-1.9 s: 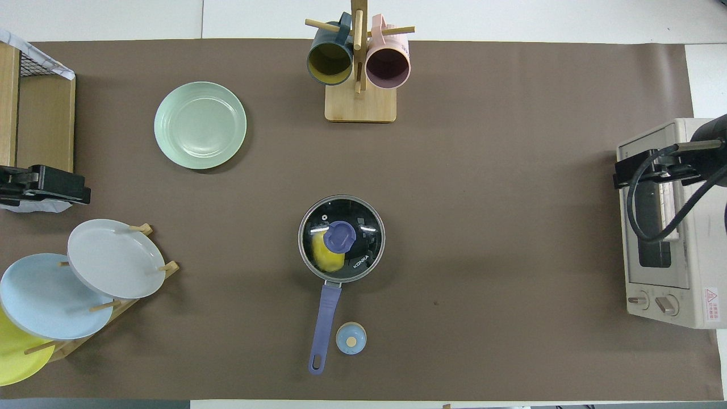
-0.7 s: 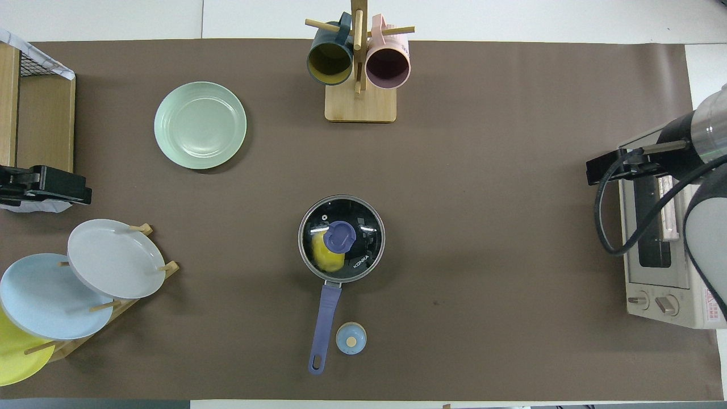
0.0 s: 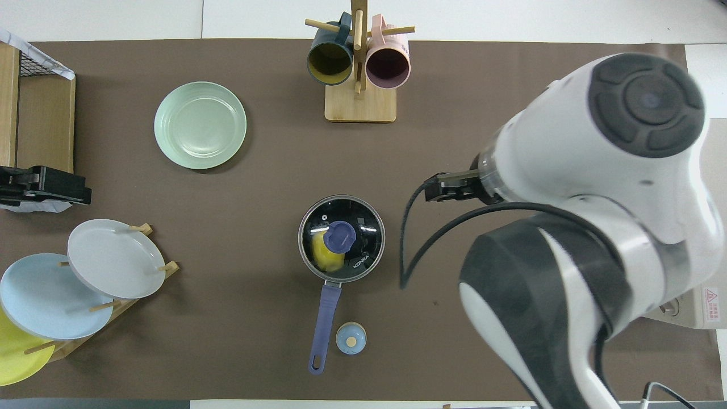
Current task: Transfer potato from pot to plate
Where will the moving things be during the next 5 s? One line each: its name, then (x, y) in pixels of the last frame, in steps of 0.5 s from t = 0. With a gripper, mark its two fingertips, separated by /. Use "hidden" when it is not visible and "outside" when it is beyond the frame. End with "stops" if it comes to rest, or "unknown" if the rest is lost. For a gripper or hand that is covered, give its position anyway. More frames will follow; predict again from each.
glass lid with blue knob: (342, 237) (342, 237) (342, 237) (342, 237) (342, 237) (342, 237) (342, 237) (342, 237) hidden (401, 187) (449, 175)
robot's left gripper: (81, 194)/(15, 196) (81, 175)/(15, 178) (78, 172)/(11, 176) (79, 174)/(13, 177) (82, 176)/(16, 179) (90, 194)/(25, 197) (93, 199)/(28, 201) (93, 200)/(28, 203) (104, 202)/(40, 202) (159, 210)/(95, 208) (283, 219)/(228, 221)
robot's right gripper: (465, 195)/(408, 199) (379, 211)/(327, 213) (363, 219)/(315, 225) (360, 220)/(314, 228) (361, 223)/(317, 231) (360, 225)/(321, 232) (359, 226)/(322, 232) (355, 226)/(324, 232) (362, 211)/(330, 216) (416, 177)/(383, 186) (481, 153)/(449, 164)

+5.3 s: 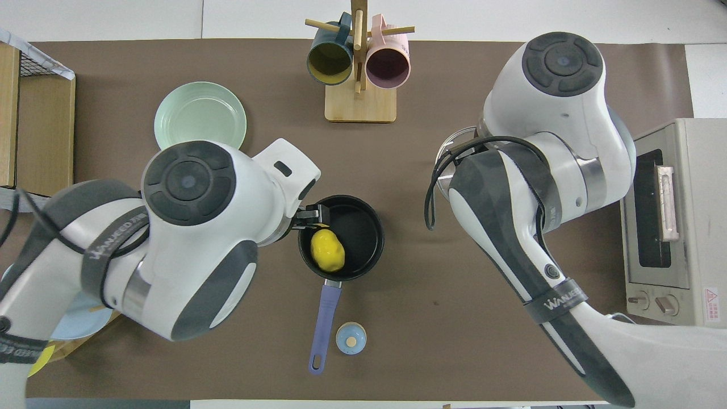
glass lid with blue knob: (477, 168) (516, 175) (523, 188) (524, 199) stops
robot's left gripper: (326, 217)/(277, 221) (352, 223)/(308, 229) (352, 222)/(310, 231) (357, 231)/(316, 242) (359, 237)/(319, 249) (366, 240)/(326, 253) (369, 235)/(330, 250) (363, 241)/(323, 256) (364, 250)/(325, 265) (365, 247)/(326, 262) (351, 232)/(313, 248)
robot's right gripper: (514, 150)/(484, 162) (536, 162)/(509, 175) (540, 178)/(515, 190) (539, 184)/(514, 196) (550, 176)/(512, 194) (567, 158)/(521, 175) (589, 157)/(537, 174) (637, 177)/(578, 187) (658, 185)/(597, 194) (668, 185)/(606, 192) (685, 185)/(623, 190)

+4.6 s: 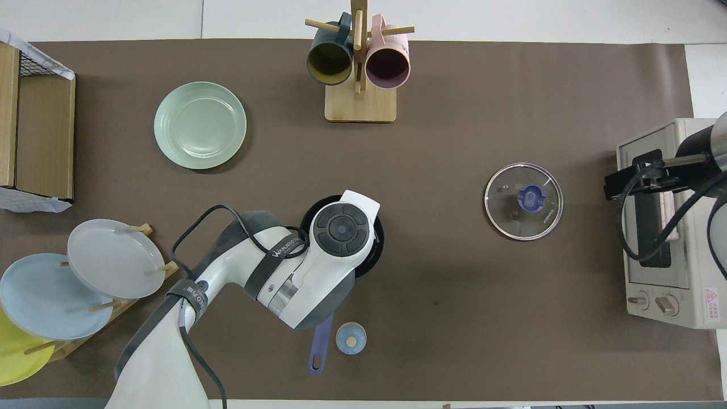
yellow potato: hidden hidden hidden hidden hidden (181, 132) (202, 116) (199, 113) (205, 116) (214, 113) (216, 107)
robot's left gripper: (361, 244)/(322, 259) (351, 232)/(313, 248) (345, 235)/(321, 245) (348, 234)/(322, 245) (263, 180)/(231, 189) (192, 134)/(163, 136) (213, 117)/(187, 117) (209, 116)/(183, 113) (209, 117)/(168, 111) (149, 110)/(92, 109) (80, 169)/(6, 169)
robot's right gripper: (671, 185)/(609, 191) (682, 185)/(620, 190) (687, 187)/(625, 191) (693, 181)/(630, 185) stops

